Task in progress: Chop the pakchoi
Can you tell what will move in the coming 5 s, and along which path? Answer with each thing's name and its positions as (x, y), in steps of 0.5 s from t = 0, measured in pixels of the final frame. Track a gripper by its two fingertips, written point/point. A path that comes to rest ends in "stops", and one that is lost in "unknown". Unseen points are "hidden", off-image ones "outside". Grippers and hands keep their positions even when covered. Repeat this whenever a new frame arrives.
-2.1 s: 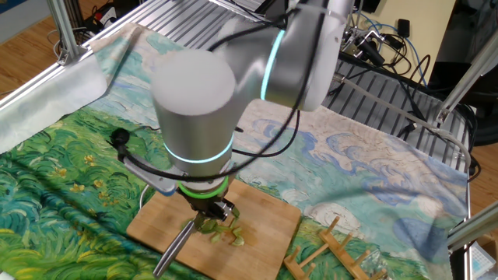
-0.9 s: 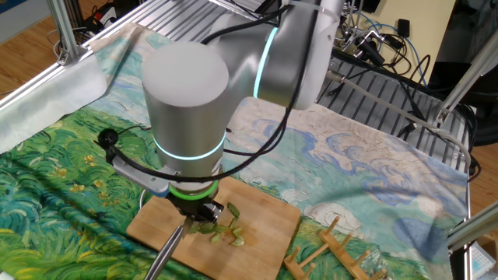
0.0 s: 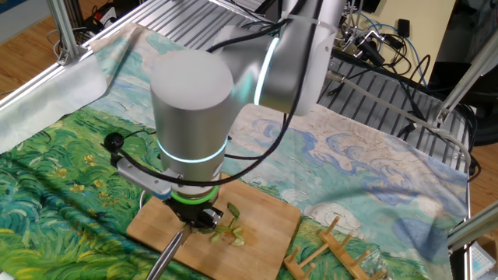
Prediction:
steel kitchen knife: (188, 229) (195, 221) (191, 229) (191, 229) (191, 228) (197, 222) (209, 218) (235, 213) (250, 211) stops
gripper: (196, 226)/(195, 225) (200, 219)/(200, 219) (202, 220)/(202, 219) (201, 223)/(200, 223) (204, 218)/(203, 217) (207, 209)/(206, 209) (224, 208)/(224, 208) (250, 204)/(250, 203) (262, 203)/(262, 203) (262, 206)/(261, 206) (262, 208)/(261, 207)

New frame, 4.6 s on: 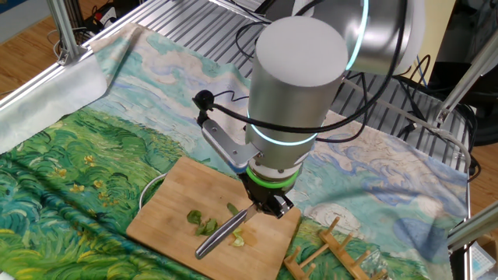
steel kitchen knife: (248, 213) (251, 212) (248, 213) (274, 216) (290, 224) (299, 233) (306, 243) (309, 251) (311, 254) stops
gripper: (262, 207)/(262, 207) (262, 206)/(262, 205) (264, 207)/(264, 207) (288, 211)/(288, 211) (305, 219)/(304, 219) (315, 230)/(315, 229) (318, 240)/(318, 240) (319, 250)/(318, 249) (320, 248)/(320, 247) (319, 249)/(319, 249) (317, 253)/(317, 253)

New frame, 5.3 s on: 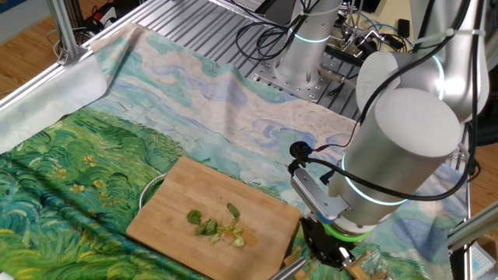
gripper: (317, 254)/(317, 254) (315, 258)/(314, 258) (313, 261)/(313, 261) (314, 263)/(312, 259) (323, 261)/(311, 245) (326, 241)/(314, 225) (313, 217)/(301, 205) (269, 198)/(269, 198) (260, 200)/(260, 200) stops

